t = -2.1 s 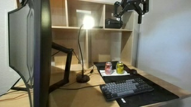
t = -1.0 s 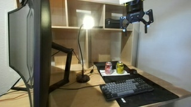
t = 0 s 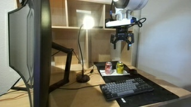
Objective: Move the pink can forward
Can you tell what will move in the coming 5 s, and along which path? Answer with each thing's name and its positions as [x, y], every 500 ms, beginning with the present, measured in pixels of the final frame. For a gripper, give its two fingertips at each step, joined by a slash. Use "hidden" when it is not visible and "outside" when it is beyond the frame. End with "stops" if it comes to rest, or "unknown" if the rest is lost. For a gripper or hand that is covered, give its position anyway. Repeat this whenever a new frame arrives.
gripper: [128, 50]/[115, 49] [120, 53]/[112, 50] [117, 57]/[110, 54] [112, 62]/[108, 59] [110, 63]/[106, 59] [110, 64]/[106, 60] [112, 67]/[108, 63] [111, 66]/[107, 63] [112, 62]/[108, 59] [115, 65]/[110, 61] [114, 66]/[111, 62]

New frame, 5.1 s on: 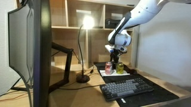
pink can: [108, 68] [108, 68] [108, 68] [108, 67] [108, 64] [106, 66] [110, 73] stops
gripper: [114, 66]/[111, 61] [111, 67]/[109, 62] [109, 67]/[107, 63] [110, 68]/[108, 65] [110, 62]/[107, 59] [108, 65]/[103, 63] [112, 73]/[107, 70] [111, 74]/[107, 70] [112, 77]/[106, 72] [112, 76]/[107, 70] [117, 65]/[112, 59]

